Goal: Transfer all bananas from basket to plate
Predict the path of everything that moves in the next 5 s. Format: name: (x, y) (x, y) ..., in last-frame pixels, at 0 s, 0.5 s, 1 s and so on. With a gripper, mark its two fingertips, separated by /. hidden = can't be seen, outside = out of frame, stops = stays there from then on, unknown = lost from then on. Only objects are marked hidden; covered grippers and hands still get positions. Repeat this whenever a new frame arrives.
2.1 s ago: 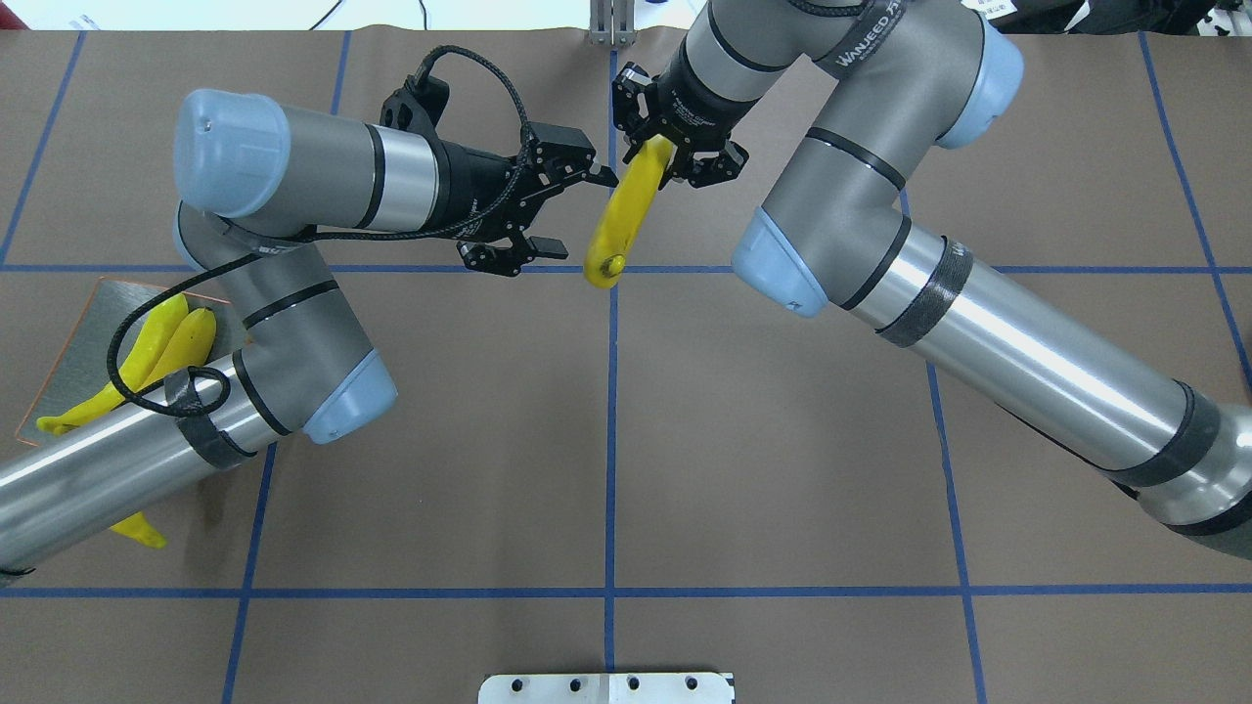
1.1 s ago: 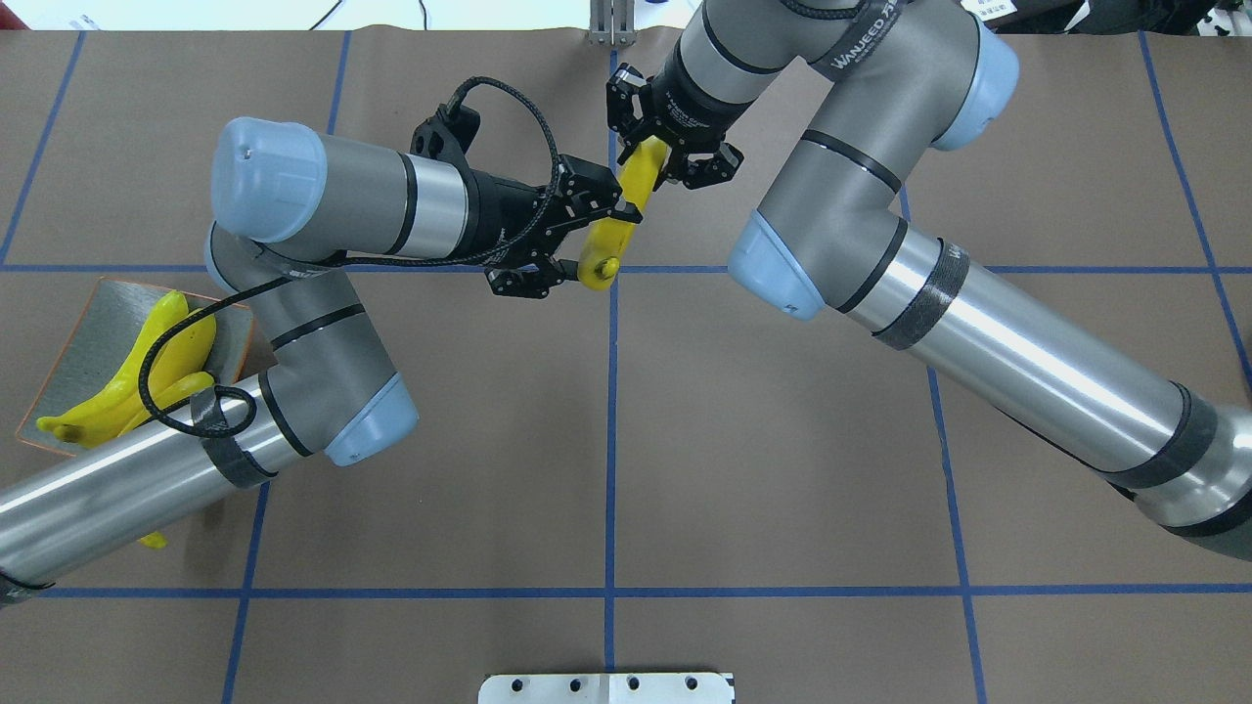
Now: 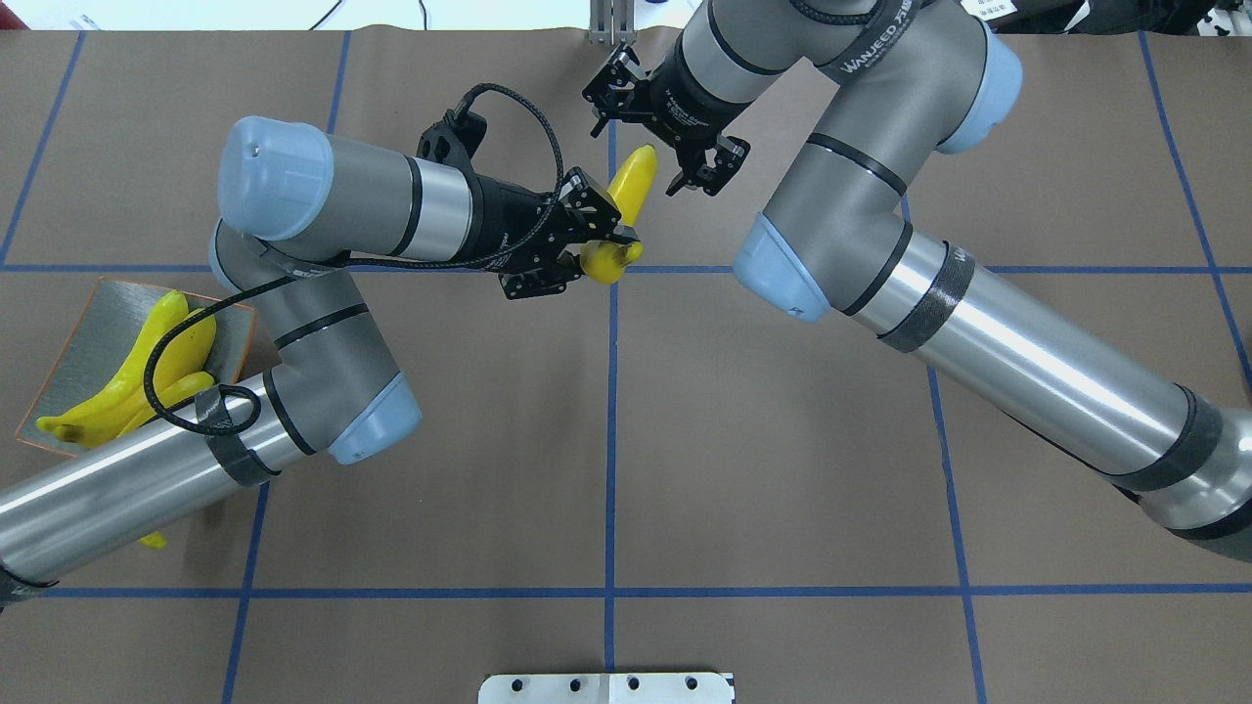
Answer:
yellow banana: (620, 213) (596, 215) (497, 220) (329, 207) (170, 272) (116, 304) (102, 318) (95, 328) (94, 339) (105, 349) (108, 352)
robot's left gripper: (611, 265)/(634, 238) (594, 265)/(616, 238) (440, 262)/(460, 234) (224, 275)/(246, 254) (133, 322)/(156, 308) (92, 341)/(114, 331) (81, 356)/(101, 349) (74, 363)/(95, 356) (69, 359)/(94, 351) (54, 354)/(95, 341) (51, 303)/(91, 285)
robot's right gripper: (603, 139)/(663, 185) (620, 109)/(688, 164) (707, 90)/(771, 144) (736, 87)/(799, 139) stops

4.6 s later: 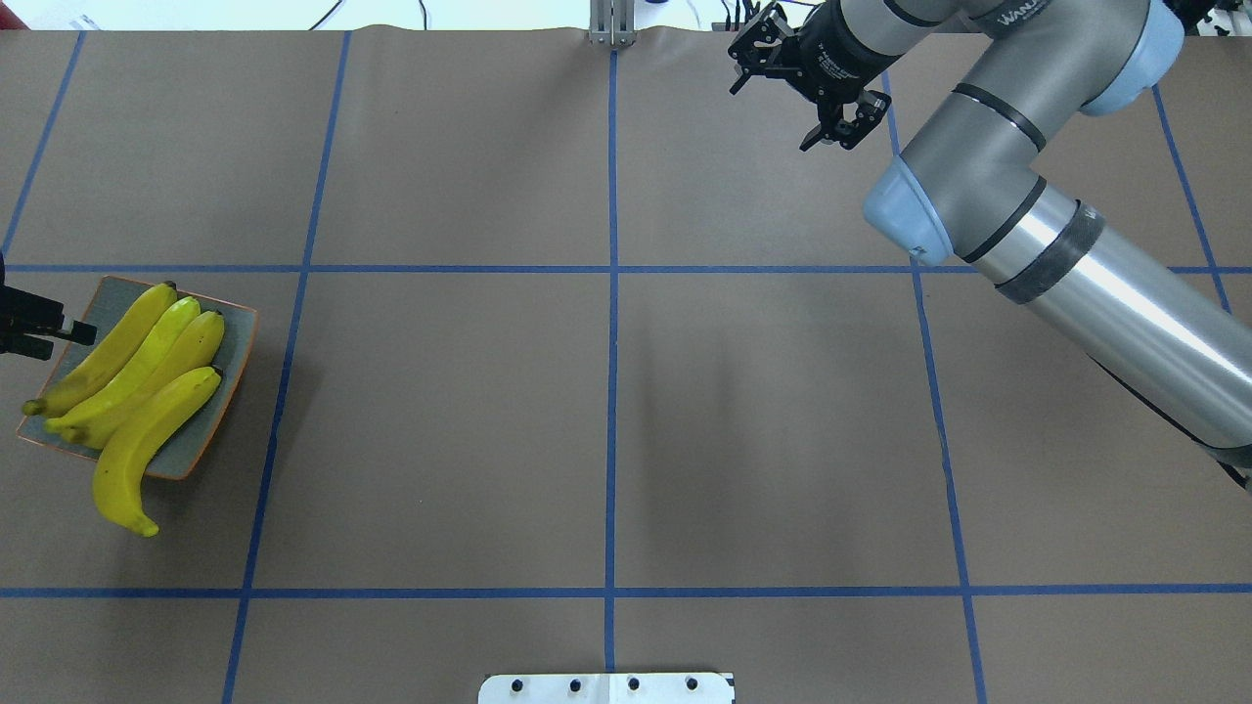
robot's left gripper: (54, 350)/(94, 337) (52, 278)/(93, 257) (28, 155)/(74, 126) outside outside outside outside outside outside outside outside
robot's right gripper: (738, 91)/(801, 142) (749, 87)/(813, 138) (893, 84)/(962, 119) (1097, 90)/(1180, 97) outside outside outside outside outside stops

